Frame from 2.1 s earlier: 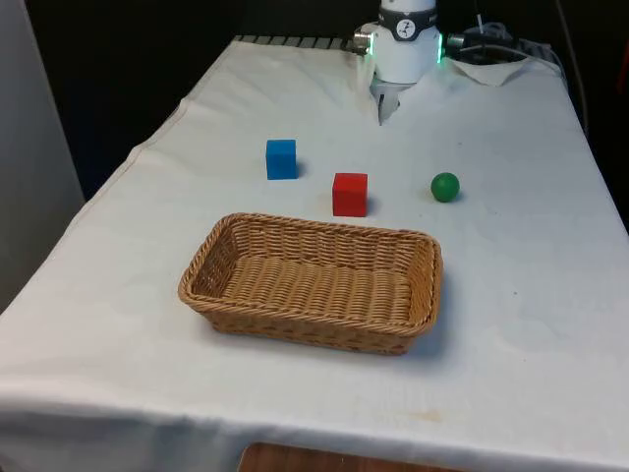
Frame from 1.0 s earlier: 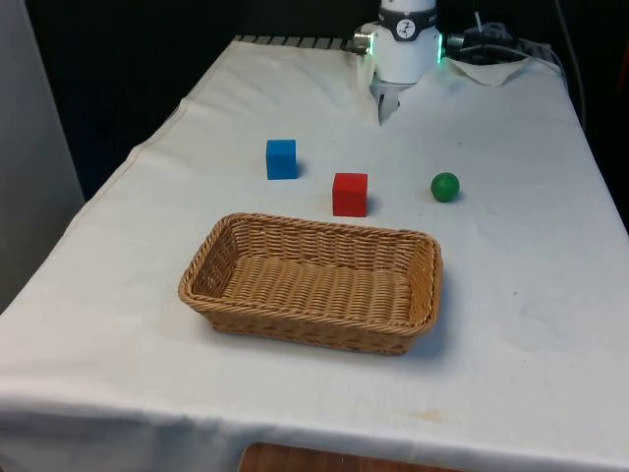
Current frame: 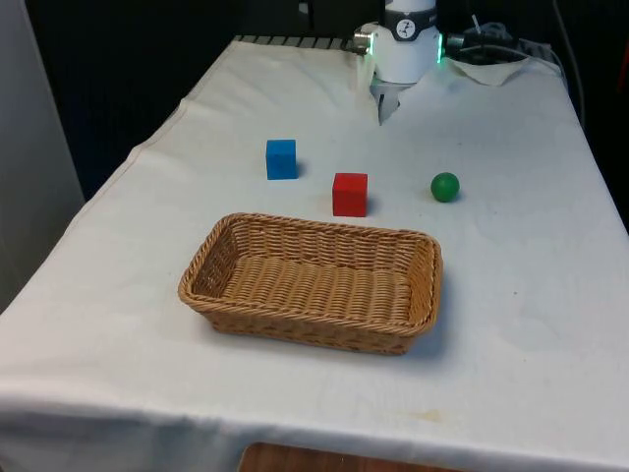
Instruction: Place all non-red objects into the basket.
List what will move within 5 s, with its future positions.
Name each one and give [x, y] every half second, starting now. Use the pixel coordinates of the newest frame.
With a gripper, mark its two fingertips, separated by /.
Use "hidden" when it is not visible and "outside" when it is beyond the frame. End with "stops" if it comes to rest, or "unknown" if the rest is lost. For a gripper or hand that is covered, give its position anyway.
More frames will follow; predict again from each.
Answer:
black robot gripper: [312, 28]/[381, 25] [295, 57]/[361, 53] [282, 73]/[346, 70] [269, 90]/[331, 87] [257, 106]/[316, 104] [254, 117]/[313, 112] [252, 127]/[310, 119] [255, 135]/[312, 127] [256, 146]/[312, 138] [260, 154]/[316, 146] [264, 163]/[317, 154]

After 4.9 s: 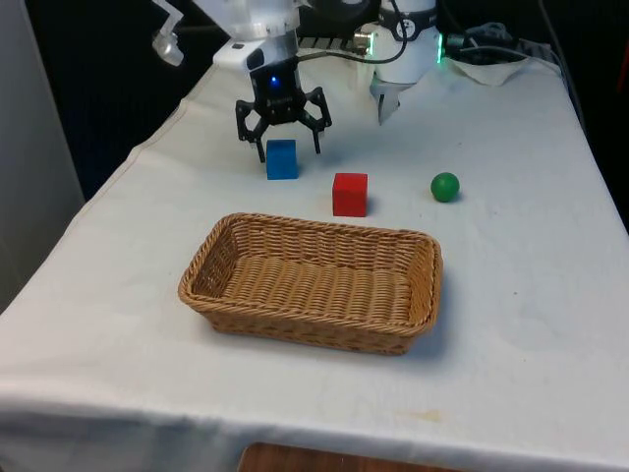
blue cube: [281, 159] [289, 159] [290, 155] [284, 143] [287, 128] [292, 120] [298, 117] [307, 120] [318, 131] [334, 151] [352, 180]
black robot gripper: [262, 161]/[318, 152] [272, 168]/[312, 161] [273, 165]/[307, 159] [267, 153]/[303, 148] [268, 138]/[306, 134] [272, 131]/[312, 127] [278, 129]/[319, 124] [285, 133]/[328, 129] [297, 144]/[341, 141] [311, 165]/[358, 162] [327, 194]/[377, 191]

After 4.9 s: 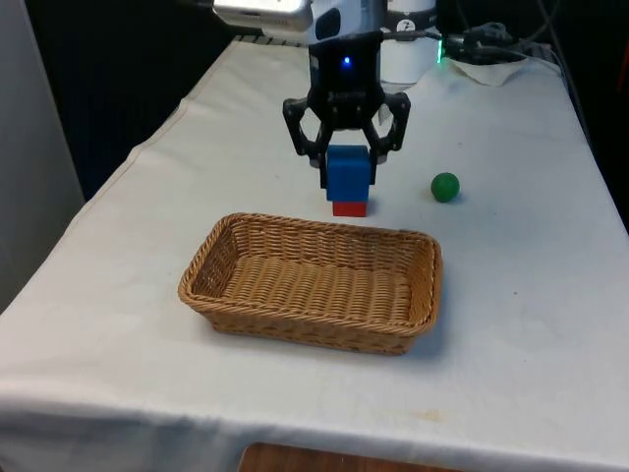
blue cube: [348, 173] [369, 209] [373, 244] [376, 267] [376, 271] [376, 276] stops
black robot gripper: [323, 187]/[372, 184] [344, 225]/[394, 218] [349, 259]/[398, 253] [350, 271]/[404, 266] [344, 249]/[410, 243] [339, 228]/[416, 221] [344, 190]/[425, 182] [353, 147]/[433, 138] [362, 111]/[441, 102] [381, 81]/[457, 73] [403, 73]/[476, 66]

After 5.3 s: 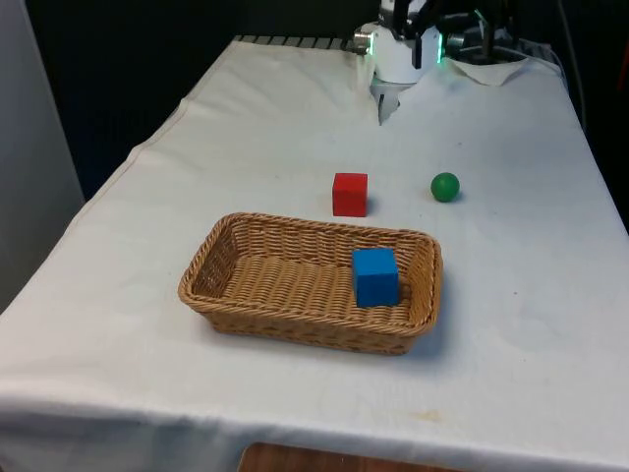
green ball: [445, 187] [445, 187] [445, 187] [445, 187] [445, 187] [445, 187] [445, 187] [451, 187] [454, 164] [457, 136] [455, 113]
black robot gripper: [417, 68]/[487, 61] [430, 93]/[496, 86] [431, 121]/[495, 114] [430, 143]/[492, 136] [428, 164]/[488, 156] [426, 184]/[485, 176] [430, 196]/[478, 189] [436, 200]/[470, 196] [439, 179]/[473, 174] [442, 151]/[478, 146] [438, 130]/[476, 123]

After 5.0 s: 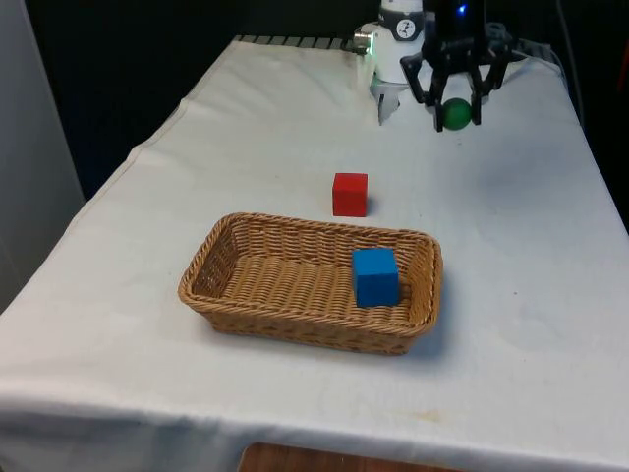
green ball: [456, 114] [443, 102] [431, 101] [406, 117] [375, 136] [347, 172] [310, 208] [294, 233] [286, 253] stops
black robot gripper: [439, 131]/[477, 124] [425, 119]/[465, 113] [412, 119]/[454, 112] [388, 134]/[430, 129] [356, 153]/[398, 151] [326, 188]/[369, 186] [290, 223]/[331, 222] [270, 241]/[325, 240] [258, 252]/[331, 251] [258, 239]/[333, 237] [262, 195]/[338, 191]

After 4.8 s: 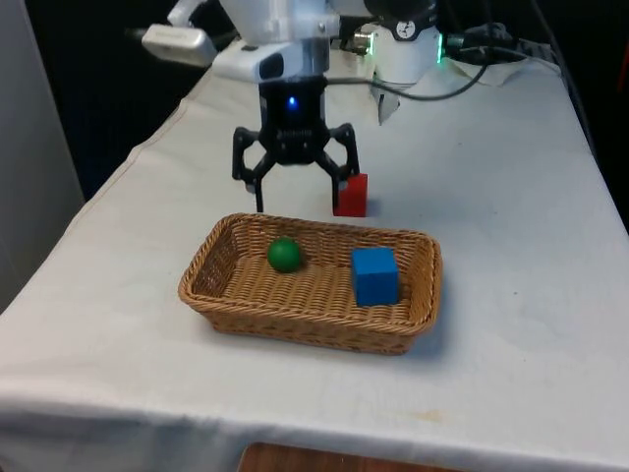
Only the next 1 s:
black robot gripper: [260, 211]/[336, 208] [265, 162]/[341, 157] [271, 131]/[345, 125]

